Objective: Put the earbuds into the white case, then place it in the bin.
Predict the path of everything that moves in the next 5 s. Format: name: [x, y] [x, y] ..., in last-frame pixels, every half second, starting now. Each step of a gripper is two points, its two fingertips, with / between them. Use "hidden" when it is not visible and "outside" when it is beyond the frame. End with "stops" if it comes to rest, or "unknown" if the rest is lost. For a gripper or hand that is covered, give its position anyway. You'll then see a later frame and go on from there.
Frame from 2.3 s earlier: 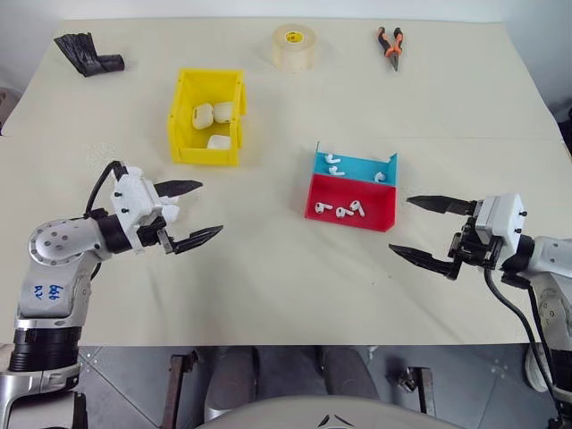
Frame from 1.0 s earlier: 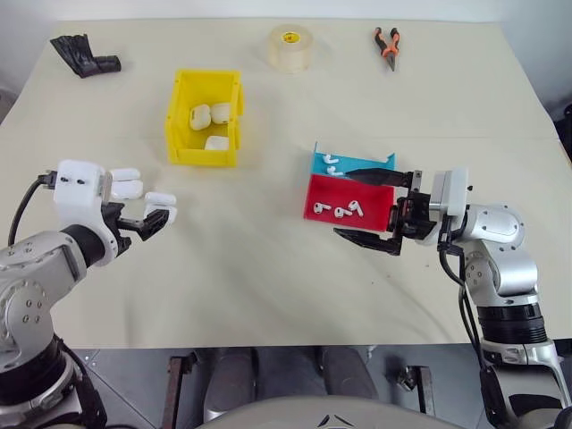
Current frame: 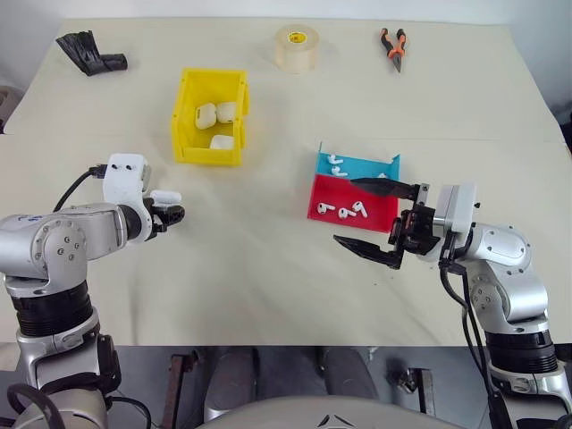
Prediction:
white earbud case: [165, 206] [196, 196] [312, 201] [337, 211] [328, 213] [319, 212] stops
white earbud: [360, 208] [364, 210] [372, 211] stops
white earbud: [339, 172] [344, 172] [351, 174] stops
red and blue tray: [355, 190] [360, 191] [368, 193] stops
left gripper: [148, 211]/[184, 212] [184, 194]/[216, 208] [304, 187]/[329, 223] [330, 195]/[353, 237] [320, 198]/[344, 239] [311, 197]/[336, 236] stops
right gripper: [349, 181]/[333, 236] [371, 174]/[353, 229] [437, 201]/[414, 246] [423, 196]/[401, 235] [390, 191]/[374, 228] [373, 196]/[364, 223] [371, 199]/[363, 219] [373, 200]/[364, 217] [375, 199]/[365, 214] stops

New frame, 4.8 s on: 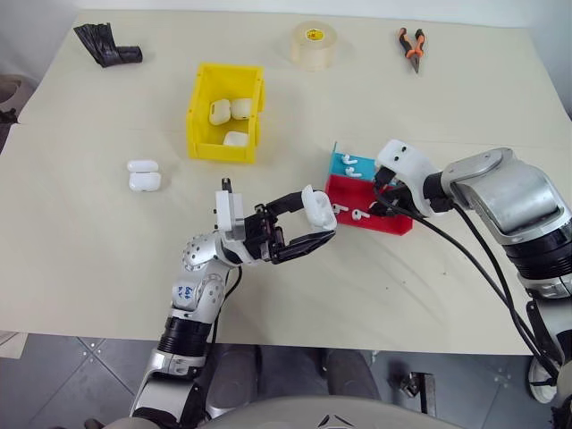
white earbud case: [319, 209] [319, 210] [318, 210] [313, 212] [298, 214] [298, 214] [298, 214] [298, 214] [302, 217] [305, 222] [308, 222]
white earbud: [374, 212] [373, 210] [373, 209] [373, 199] [362, 168] [322, 183] [320, 187] [319, 184] [314, 199] [314, 204] [318, 207]
left gripper: [311, 196]/[336, 232] [310, 196]/[335, 233] [310, 197]/[334, 234] [307, 198]/[329, 236] [298, 202]/[312, 241] [298, 203]/[310, 243] [298, 202]/[311, 243] [299, 201]/[312, 243] [303, 202]/[315, 248] [306, 205]/[317, 254] [309, 205]/[319, 253]
right gripper: [374, 204]/[367, 212] [374, 203]/[367, 211] [373, 202]/[367, 210] [372, 192]/[366, 201] [361, 158]/[354, 171] [322, 169]/[312, 186] [319, 173]/[310, 191] [318, 169]/[309, 188] [314, 186]/[306, 205] [313, 190]/[306, 208] [318, 193]/[310, 213]

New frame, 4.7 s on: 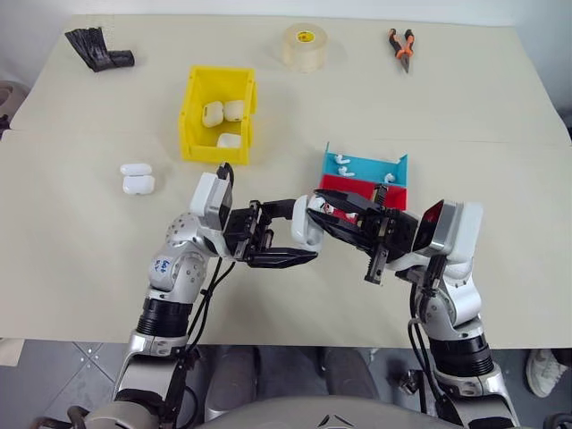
white earbud case: [307, 223] [309, 222] [310, 220] [303, 213] [304, 216] [307, 222] [308, 226] [309, 230] [308, 230] [311, 236] [316, 243]
white earbud: [315, 205] [320, 208] [324, 211] [311, 203] [309, 206] [312, 212] [313, 216] [314, 219] [312, 219] [314, 225] [320, 232]
white earbud: [345, 172] [345, 172] [345, 172] [347, 172] [346, 172] [343, 174] [340, 179] [337, 185] [336, 192] [337, 197] [338, 202]
red and blue tray: [362, 190] [362, 190] [362, 190] [364, 190] [362, 191] [361, 194] [360, 198] [359, 203] [361, 210] [363, 214] [364, 219]
left gripper: [307, 206]/[318, 255] [309, 204]/[320, 252] [311, 203]/[322, 250] [308, 195]/[315, 242] [309, 196]/[317, 245] [310, 202]/[320, 251] [312, 208]/[321, 255] [314, 212]/[323, 257] [312, 212]/[322, 257] [314, 217]/[325, 263] [318, 224]/[330, 270]
right gripper: [315, 190]/[307, 210] [320, 195]/[312, 214] [324, 200]/[318, 219] [334, 180]/[324, 227] [376, 162]/[365, 218] [385, 154]/[375, 202] [363, 153]/[353, 194] [342, 156]/[333, 189] [338, 160]/[337, 197] [341, 173]/[344, 203] [341, 185]/[346, 209]

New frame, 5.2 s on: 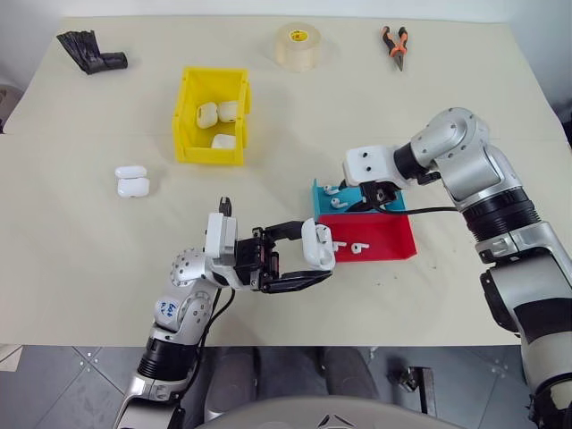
white earbud case: [318, 245] [317, 245] [315, 243] [313, 239] [311, 234] [304, 208] [308, 188] [310, 192] [311, 203] [312, 211] [318, 217]
white earbud: [322, 234] [321, 234] [319, 233] [317, 229] [314, 224] [307, 199] [313, 181] [316, 184] [319, 194] [316, 201] hidden
white earbud: [339, 204] [339, 207] [339, 208] [340, 203] [343, 190] [363, 143] [340, 161] [322, 189] [319, 211] [316, 221] hidden
left gripper: [320, 226]/[333, 273] [319, 226]/[332, 273] [317, 225]/[330, 271] [316, 221]/[328, 268] [315, 216]/[325, 263] [308, 192]/[317, 236] [310, 174]/[321, 218] [312, 177]/[323, 221] [314, 189]/[323, 231] [315, 194]/[321, 238] [322, 199]/[326, 239]
right gripper: [339, 189]/[345, 212] [333, 201]/[341, 214] [329, 200]/[337, 214] [332, 195]/[339, 209] [342, 182]/[345, 194] [363, 135]/[357, 148] [339, 153]/[332, 167] [320, 181]/[315, 196] [317, 202]/[313, 218] [339, 196]/[332, 218] [307, 212]/[306, 217]

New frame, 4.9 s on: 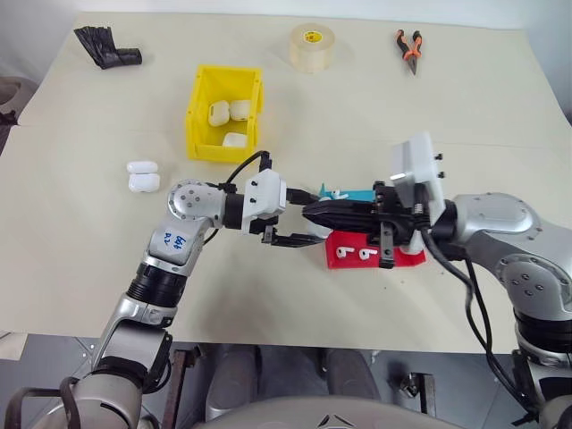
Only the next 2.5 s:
white earbud case: [318, 217] [319, 215] [261, 150] [219, 95] [218, 118] [220, 127]
left gripper: [322, 200]/[325, 240] [322, 197]/[327, 236] [253, 139]/[276, 162] [202, 89]/[238, 99] [217, 129]/[243, 162] [224, 167]/[240, 210]
right gripper: [303, 208]/[302, 214] [324, 225]/[323, 231] [369, 188]/[349, 214] [403, 156]/[368, 199] [399, 166]/[368, 210] [397, 175]/[370, 219]

